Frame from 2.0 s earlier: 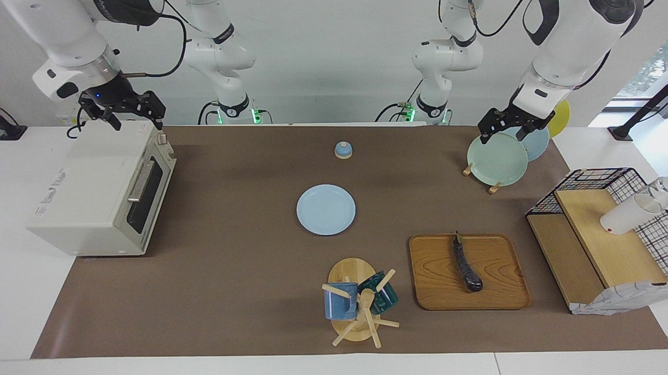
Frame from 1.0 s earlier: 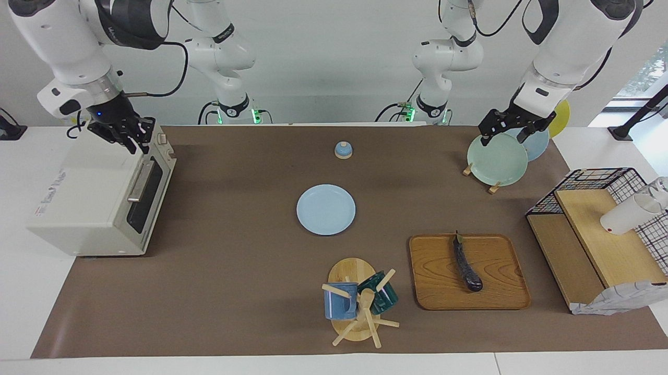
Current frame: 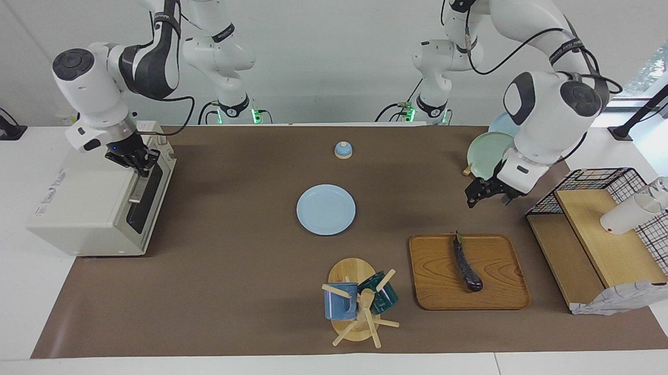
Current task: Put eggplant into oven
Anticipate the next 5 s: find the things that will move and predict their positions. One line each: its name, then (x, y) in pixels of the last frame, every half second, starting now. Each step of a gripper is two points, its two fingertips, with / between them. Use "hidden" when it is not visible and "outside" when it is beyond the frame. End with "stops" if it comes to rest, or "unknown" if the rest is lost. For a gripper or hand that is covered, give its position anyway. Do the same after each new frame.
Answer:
dark purple eggplant: (467, 266) (467, 266) (467, 266) (467, 266) (466, 262) (450, 239) (371, 207) (325, 199) (325, 206) stops
glass oven door: (147, 197) (151, 199) (165, 204) (179, 209) stops
robot's left gripper: (472, 206)/(503, 203) (463, 246)/(491, 243) (449, 262)/(477, 261) (451, 262)/(472, 262) (457, 259)/(465, 259) (430, 225)/(438, 224) (360, 198)/(367, 197) (314, 196)/(321, 196) (316, 203)/(333, 203) (383, 208)/(412, 206) (456, 208)/(486, 204)
robot's right gripper: (145, 174)/(145, 174) (167, 178)/(168, 178) (202, 198)/(203, 198) (212, 208)/(212, 208) (214, 209)/(214, 209) (224, 206)/(224, 206) (226, 206)/(226, 206) (236, 202)/(244, 203) (243, 202)/(251, 203) (262, 202)/(271, 203) (341, 203)/(354, 203)

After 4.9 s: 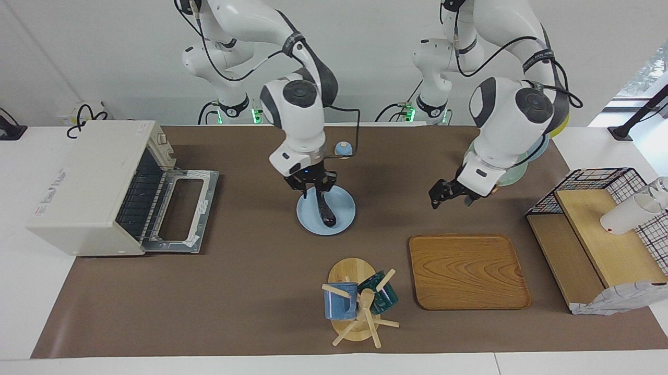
dark purple eggplant: (324, 206) (324, 206) (324, 206) (313, 200) (269, 195) (176, 186) (141, 191) stops
light blue plate: (326, 209) (326, 209) (326, 209) (316, 202) (272, 194) (181, 185) (148, 191) stops
robot's left gripper: (452, 208)/(483, 205) (474, 183)/(507, 181) (473, 158)/(505, 155) (473, 156)/(505, 153) (479, 152)/(511, 150) (478, 151)/(511, 149) stops
robot's right gripper: (333, 201)/(346, 202) (343, 209)/(356, 209) (345, 205)/(357, 205) (343, 202)/(344, 202) (293, 192)/(294, 192) (194, 182)/(195, 182) (174, 189)/(175, 189) (178, 188)/(186, 188) (208, 202)/(208, 202) (213, 212)/(214, 212) (213, 211)/(213, 211)

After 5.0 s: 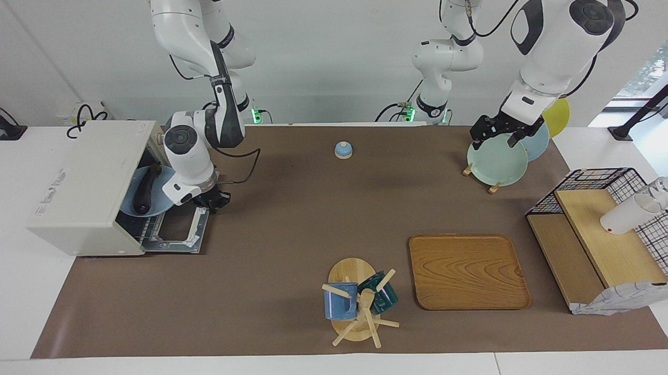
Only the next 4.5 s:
light blue plate: (149, 192) (143, 190) (136, 189) (128, 189) stops
glass oven door: (182, 210) (178, 208) (168, 203) (149, 197) stops
robot's right gripper: (213, 211)/(214, 211) (207, 202)/(208, 202) (164, 180)/(165, 180) (139, 145)/(139, 145) (137, 140)/(147, 139) (120, 137)/(160, 135) (119, 136)/(158, 135) (123, 137)/(162, 135) stops

